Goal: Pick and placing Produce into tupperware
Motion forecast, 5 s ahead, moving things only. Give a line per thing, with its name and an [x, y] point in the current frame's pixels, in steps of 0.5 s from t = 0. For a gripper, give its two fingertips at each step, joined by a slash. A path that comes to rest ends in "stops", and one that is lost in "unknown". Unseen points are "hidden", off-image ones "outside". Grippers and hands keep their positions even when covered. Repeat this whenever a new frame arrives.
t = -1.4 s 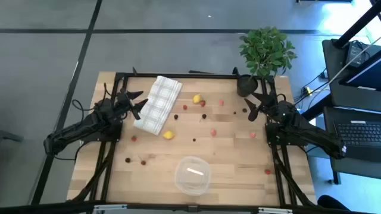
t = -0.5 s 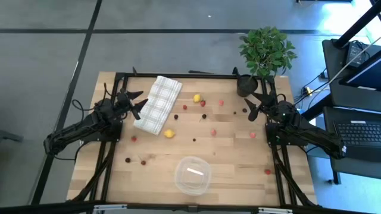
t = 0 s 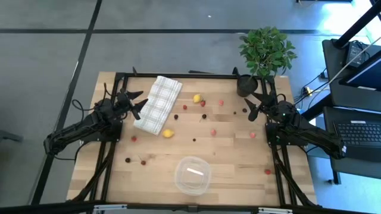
robot's right gripper: [245, 99]/[250, 92] [245, 99]/[251, 92] [245, 99]/[251, 92] [245, 99]/[250, 92] [245, 99]/[251, 92] [245, 99]/[251, 92] [244, 98]/[249, 92] [237, 110]/[239, 102] [225, 120]/[225, 111] [216, 128]/[216, 119] [214, 130]/[216, 123]

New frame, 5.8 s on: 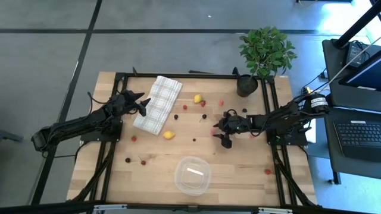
pink strawberry: [213, 133] [213, 133] [213, 133] [213, 133] [213, 131] [213, 131] [205, 135] [195, 151] hidden hidden hidden
robot's right gripper: [212, 135]/[213, 127] [212, 137]/[212, 129] [211, 137]/[213, 129] [212, 138]/[213, 130] [212, 137]/[214, 130] [213, 135]/[213, 132] [203, 138]/[203, 135] [192, 153]/[191, 149] [187, 178]/[186, 174] [194, 178]/[194, 174] [197, 177]/[196, 173]

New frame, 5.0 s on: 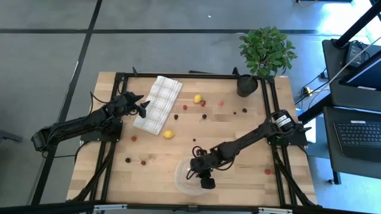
robot's right gripper: [197, 177]/[196, 173] [197, 177]/[196, 173] [197, 178]/[196, 172] [193, 179]/[192, 172] [195, 157]/[193, 150] [195, 141]/[193, 135] [192, 140]/[191, 133] [194, 140]/[193, 134] stops

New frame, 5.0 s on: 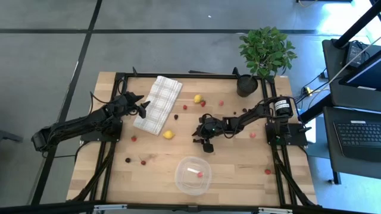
small dark blueberry: [194, 140] [194, 139] [194, 138] [192, 140] [189, 148] [189, 158] hidden hidden hidden hidden hidden
robot's right gripper: [193, 142]/[192, 136] [193, 141]/[193, 137] [193, 140]/[193, 138] [191, 138]/[191, 136] [189, 149]/[188, 147] [188, 166]/[187, 164] [190, 170]/[189, 168] [191, 173]/[191, 171] [191, 173]/[191, 170] [190, 175]/[188, 170] [192, 153]/[191, 148]

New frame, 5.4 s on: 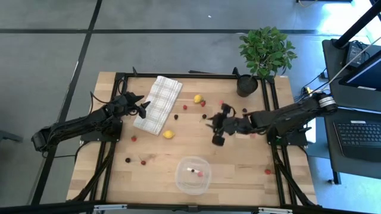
dark cherry: [204, 117] [204, 117] [204, 117] [204, 117] [204, 117] [204, 117] [204, 116] [204, 116] [202, 117] [192, 126] [190, 155]
robot's right gripper: [206, 124]/[207, 119] [207, 110]/[210, 105] [204, 111]/[208, 102] [202, 118]/[207, 110] [201, 119]/[206, 111] [202, 119]/[206, 111] [203, 117]/[205, 113] [203, 117]/[205, 113] [200, 118]/[201, 114] [191, 129]/[191, 125] [188, 159]/[188, 153]

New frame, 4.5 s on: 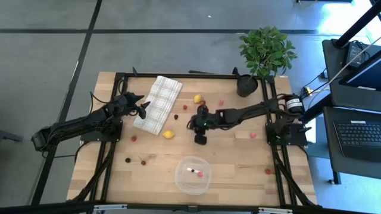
dark cherry: [192, 126] [190, 155] [189, 171] [190, 174] [190, 174] [181, 178] [180, 181] stops
robot's right gripper: [191, 129]/[191, 125] [188, 159]/[188, 153] [189, 176]/[188, 171] [190, 178]/[189, 172] [190, 178]/[189, 172] [190, 178]/[189, 172] [190, 159]/[189, 152] [211, 116]/[213, 109] [221, 100]/[224, 95] [220, 101]/[224, 97] [219, 103]/[223, 100]

